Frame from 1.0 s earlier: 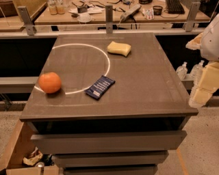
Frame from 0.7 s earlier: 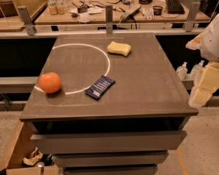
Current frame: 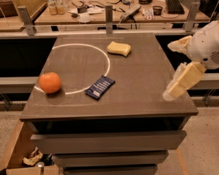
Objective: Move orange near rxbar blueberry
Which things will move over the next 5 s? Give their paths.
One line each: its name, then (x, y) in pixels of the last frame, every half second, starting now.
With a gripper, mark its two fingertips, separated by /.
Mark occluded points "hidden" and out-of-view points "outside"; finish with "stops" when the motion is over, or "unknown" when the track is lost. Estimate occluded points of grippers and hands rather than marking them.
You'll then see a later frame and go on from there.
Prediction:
orange: (50, 83) (50, 83) (50, 83) (50, 83) (50, 83) (50, 83) (50, 83) (50, 83) (50, 83) (48, 84) (59, 77)
robot gripper with yellow fingers: (167, 97)/(169, 46) (156, 93)/(160, 43) (140, 89)/(148, 41) (121, 86)/(131, 40) (101, 84)/(108, 39) (80, 81)/(86, 38) (66, 86)/(71, 44) (56, 93)/(62, 54) (50, 96)/(55, 60) (46, 93)/(49, 70) (55, 84)/(58, 66)

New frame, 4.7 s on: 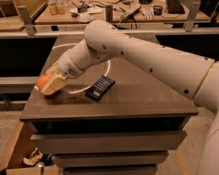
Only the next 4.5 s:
orange: (48, 84) (65, 73) (81, 62) (94, 64) (94, 69) (92, 72) (88, 74) (82, 74) (85, 71) (88, 68)
robot gripper with yellow fingers: (44, 92)/(47, 73) (60, 80)/(64, 62) (76, 68)/(81, 51) (89, 70)/(94, 54) (89, 76)/(95, 58) (86, 80)/(92, 61) (86, 87)/(93, 63) (86, 93)/(96, 61) (93, 87)/(108, 52) (106, 78)/(125, 42)

